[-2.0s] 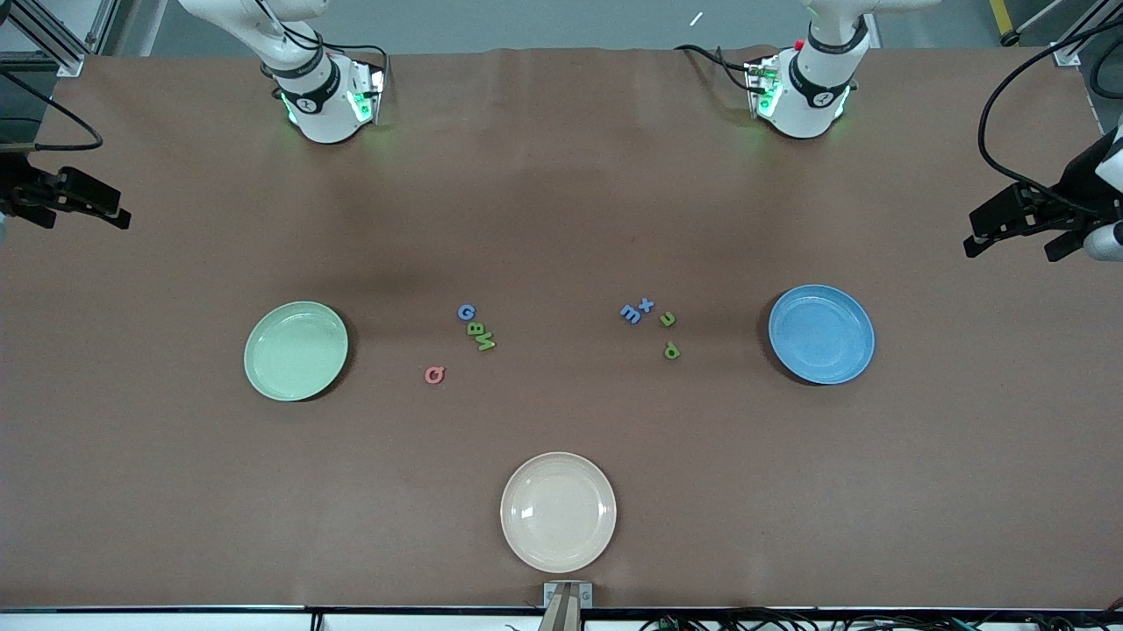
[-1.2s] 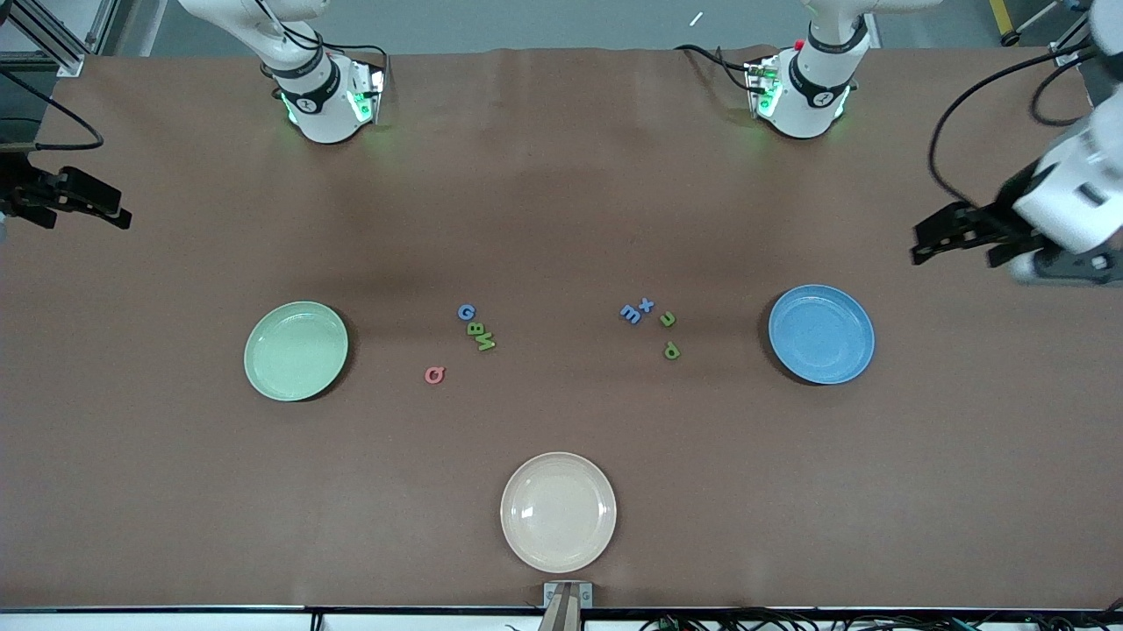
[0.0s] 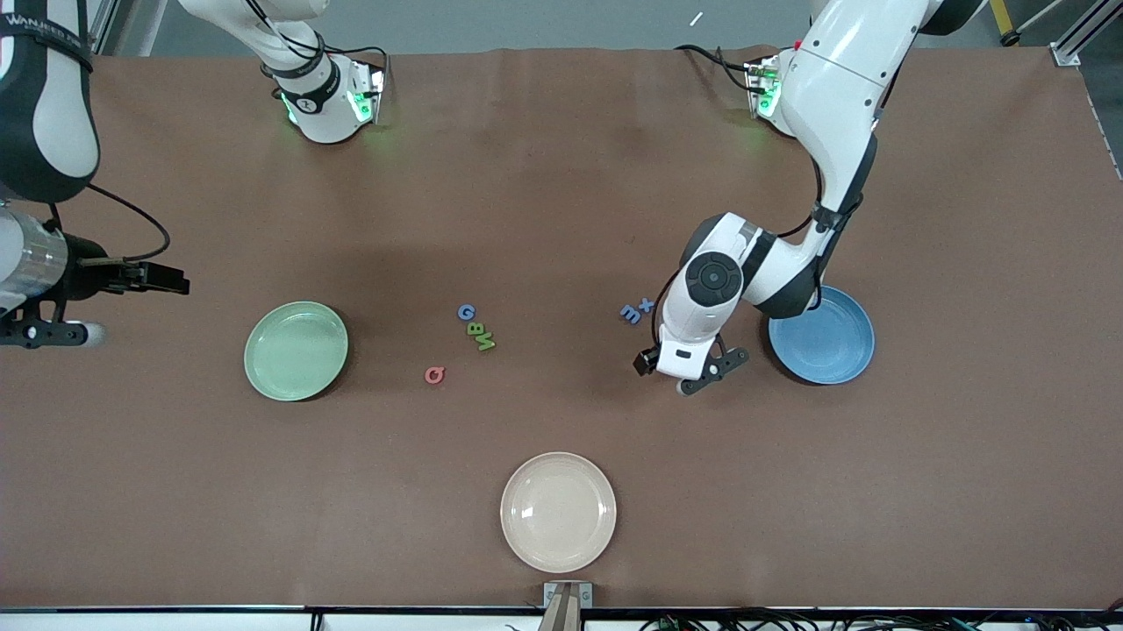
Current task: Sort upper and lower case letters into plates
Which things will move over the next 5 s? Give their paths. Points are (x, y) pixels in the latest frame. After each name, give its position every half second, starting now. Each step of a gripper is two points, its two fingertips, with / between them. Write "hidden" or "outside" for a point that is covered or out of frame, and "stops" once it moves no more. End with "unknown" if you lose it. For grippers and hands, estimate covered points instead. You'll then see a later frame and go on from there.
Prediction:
red letter Q: (433, 375) (433, 375) (433, 375) (433, 375) hidden hidden hidden hidden hidden hidden (325, 347)
robot's left gripper: (649, 368)/(687, 345) (657, 355)/(687, 336) (660, 357)/(677, 347) (667, 360)/(678, 353) (742, 347)/(755, 342) (816, 326)/(830, 324) (840, 329)/(854, 328) (834, 331)/(850, 331) (788, 327)/(833, 327) (698, 328)/(743, 314) (642, 329)/(680, 308)
robot's right gripper: (126, 287)/(186, 287) (230, 313)/(277, 337) (360, 347)/(397, 377) (392, 359)/(425, 388) (412, 367)/(440, 390) (421, 366)/(444, 386) (421, 367)/(444, 386) (428, 372)/(440, 383) (395, 375)/(409, 385) (311, 364)/(327, 372) (315, 348)/(330, 355)

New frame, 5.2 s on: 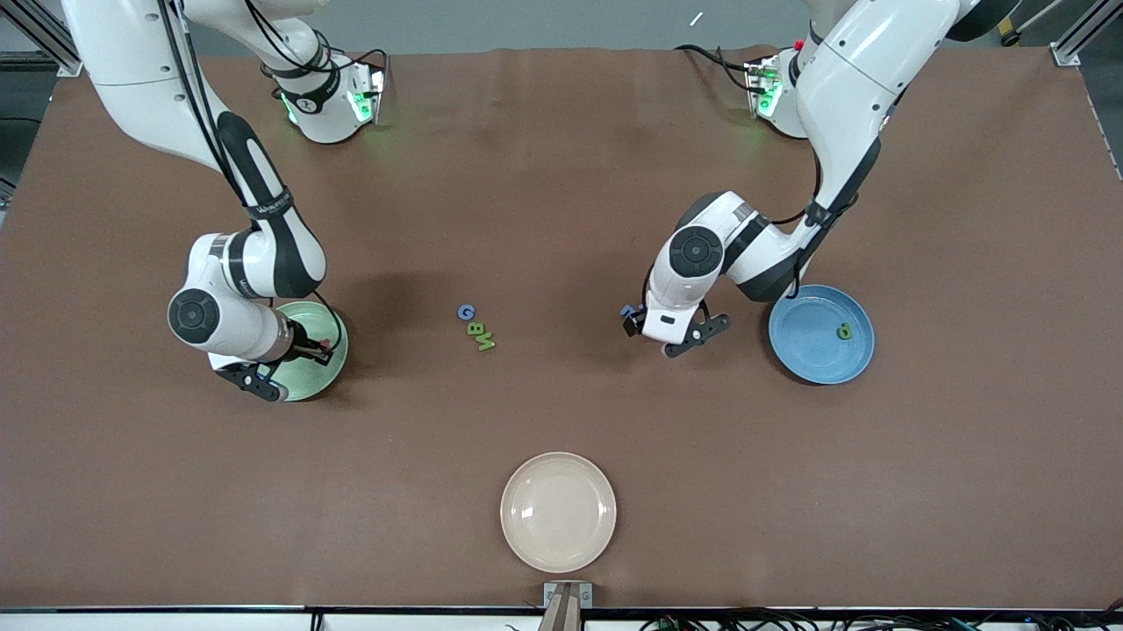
green letter N: (484, 342) (484, 342) (484, 342) (484, 342) (484, 342) hidden hidden hidden hidden (347, 352) (305, 337)
robot's left gripper: (639, 330)/(676, 309) (645, 330)/(675, 313) (651, 327)/(665, 319) (660, 334)/(670, 328) (732, 341)/(745, 337) (795, 337)/(808, 334) (810, 338)/(823, 336) (820, 337)/(833, 336) (799, 339)/(834, 336) (749, 333)/(796, 324) (668, 305)/(715, 299)
robot's right gripper: (313, 347)/(328, 354) (299, 342)/(329, 356) (337, 333)/(377, 355) (420, 325)/(458, 348) (441, 335)/(486, 336) (468, 342)/(507, 337) (473, 343)/(505, 338) (480, 342)/(497, 339) (440, 348)/(457, 347) (318, 351)/(335, 347) (298, 337)/(314, 333)

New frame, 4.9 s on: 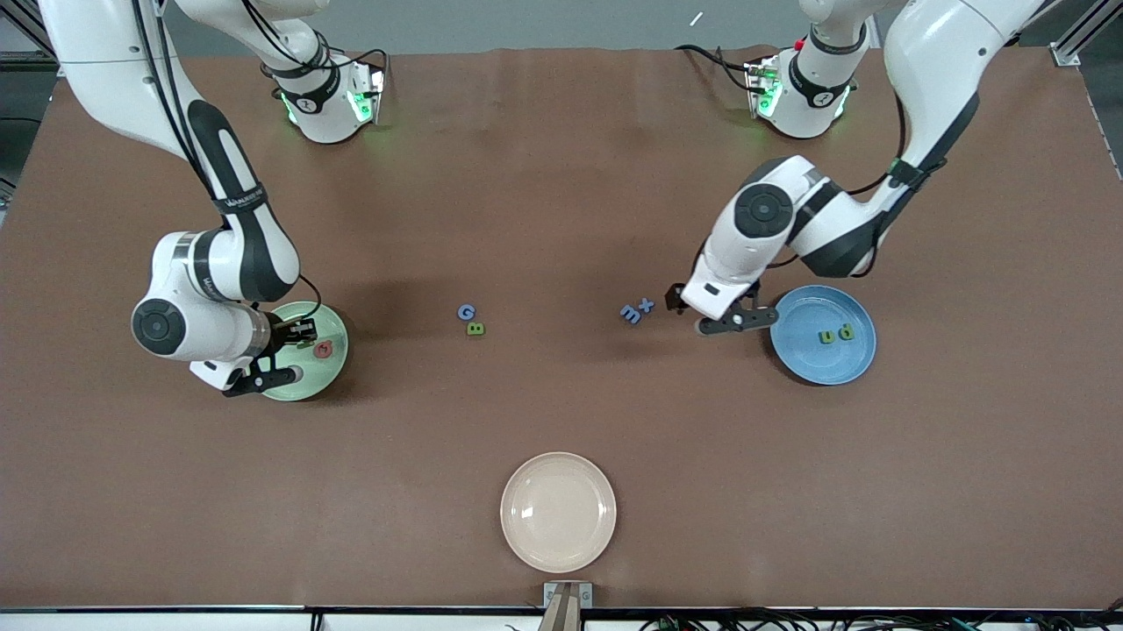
robot's left gripper: (680, 310)/(726, 302) (648, 299)/(694, 297) (642, 292)/(684, 308) (627, 295)/(661, 313) (634, 300)/(657, 312) (639, 308)/(653, 315) (642, 311)/(652, 316) (676, 330)/(687, 336) (730, 335)/(740, 342) (779, 333)/(790, 340) (800, 331)/(810, 338)
robot's right gripper: (296, 339)/(313, 335) (302, 329)/(318, 325) (285, 332)/(316, 325) (316, 319)/(363, 320) (393, 308)/(439, 313) (439, 315)/(483, 320) (458, 317)/(498, 321) (462, 320)/(495, 324) (461, 325)/(491, 329) (466, 328)/(487, 330) (464, 333)/(481, 336)

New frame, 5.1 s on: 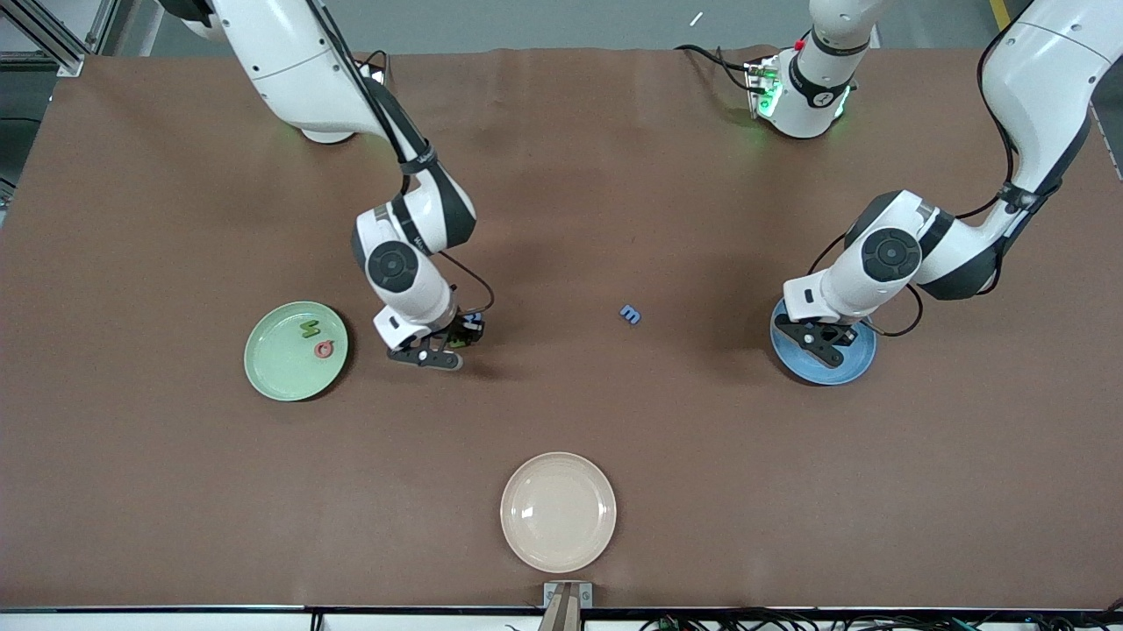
green letter B: (458, 338) hidden hidden (286, 352) (288, 351) hidden (288, 351) stops
robot's left gripper: (799, 329)/(810, 336) (801, 322)/(811, 330) (800, 322)/(815, 332) (788, 320)/(829, 345) (730, 322)/(778, 329) (661, 320)/(703, 303) (623, 327)/(659, 301) (614, 326)/(647, 300) (616, 323)/(639, 306) (622, 321)/(631, 313) (640, 337)/(650, 329)
robot's right gripper: (453, 337)/(470, 340) (350, 350)/(368, 349) (279, 351)/(297, 348) (277, 349)/(295, 346) (272, 348)/(299, 344) (298, 339)/(343, 340) (413, 306)/(456, 317) (439, 306)/(480, 319) (458, 303)/(494, 315) (464, 308)/(490, 316) (466, 312)/(486, 318)

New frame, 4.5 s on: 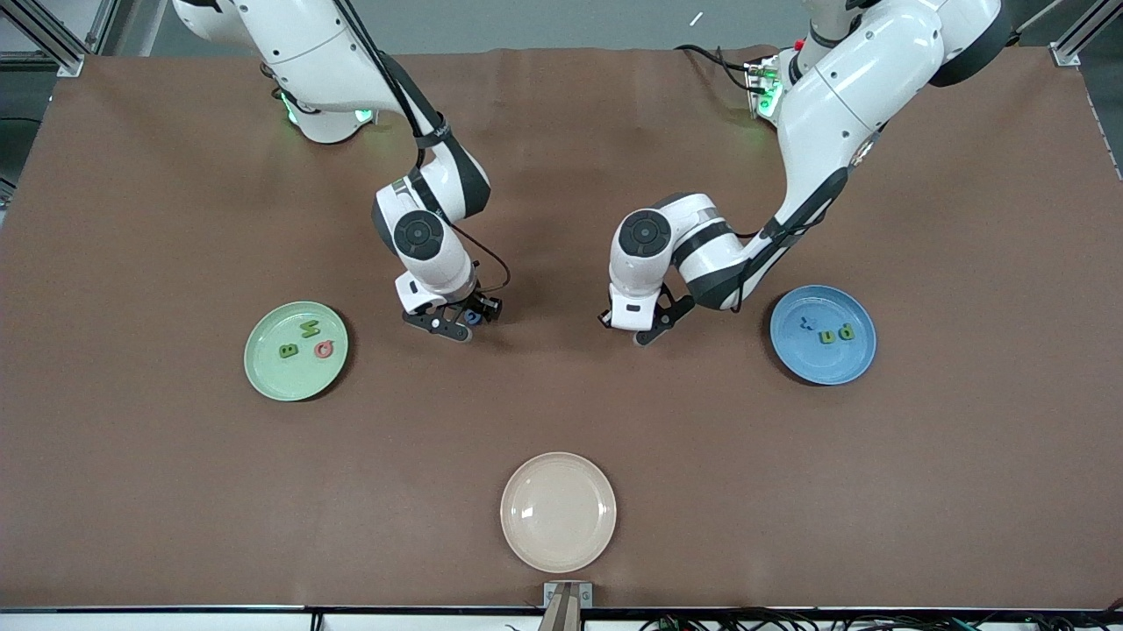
blue letter G: (472, 315) (470, 317) hidden hidden hidden hidden hidden hidden hidden (304, 366) (304, 366)
robot's left gripper: (622, 321)/(632, 313) (645, 339)/(655, 331) (727, 334)/(740, 328) (811, 329)/(824, 324) (812, 318)/(824, 314) (818, 312)/(830, 308) (818, 312)/(831, 308) (809, 320)/(850, 305) (816, 333)/(860, 317) (815, 342)/(859, 326) (792, 354)/(835, 340)
robot's right gripper: (464, 308)/(490, 316) (466, 312)/(486, 319) (461, 320)/(476, 325) (401, 338)/(417, 341) (298, 354)/(315, 355) (285, 364)/(302, 365) (293, 366)/(309, 367) (287, 361)/(316, 363) (246, 346)/(295, 347) (171, 309)/(227, 310) (120, 267)/(181, 269)

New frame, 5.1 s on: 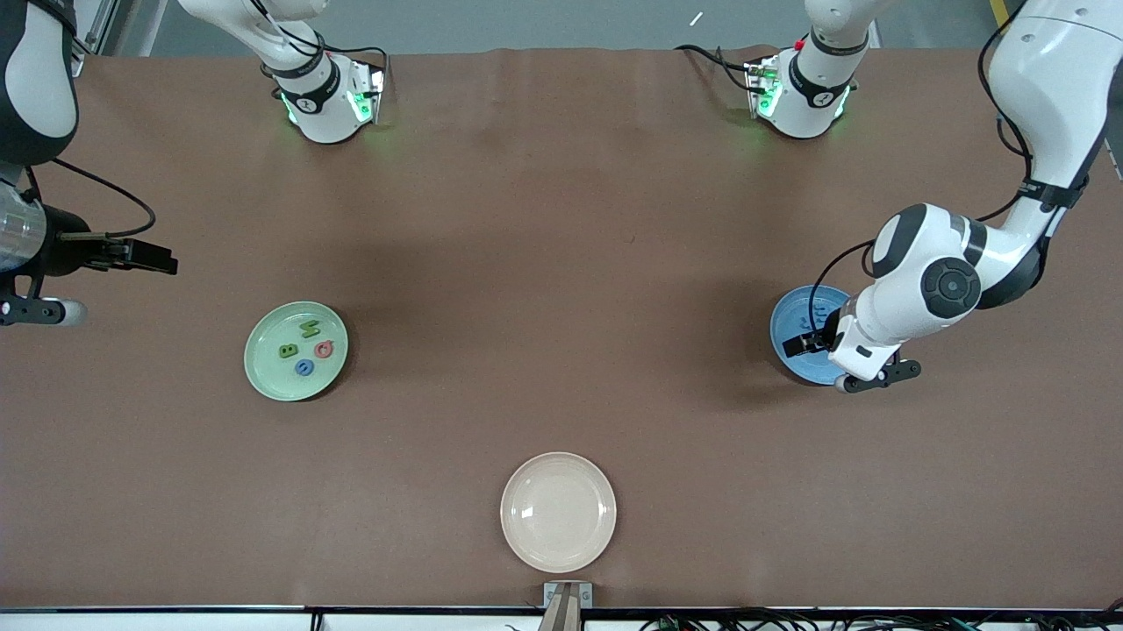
robot's left gripper: (791, 352)/(835, 340) (787, 344)/(834, 338) (784, 347)/(833, 341) (849, 342)/(899, 339) (860, 341)/(910, 339) (894, 303)/(952, 302) (925, 253)/(992, 252) (964, 218)/(1038, 216) stops
robot's right gripper: (113, 265)/(175, 268) (101, 266)/(165, 267) (80, 266)/(145, 268) (62, 272)/(130, 275) (51, 255)/(121, 257) (49, 239)/(118, 242) (62, 234)/(133, 233) (60, 230)/(130, 230) (61, 211)/(130, 212) (62, 200)/(131, 201) (56, 198)/(126, 199)

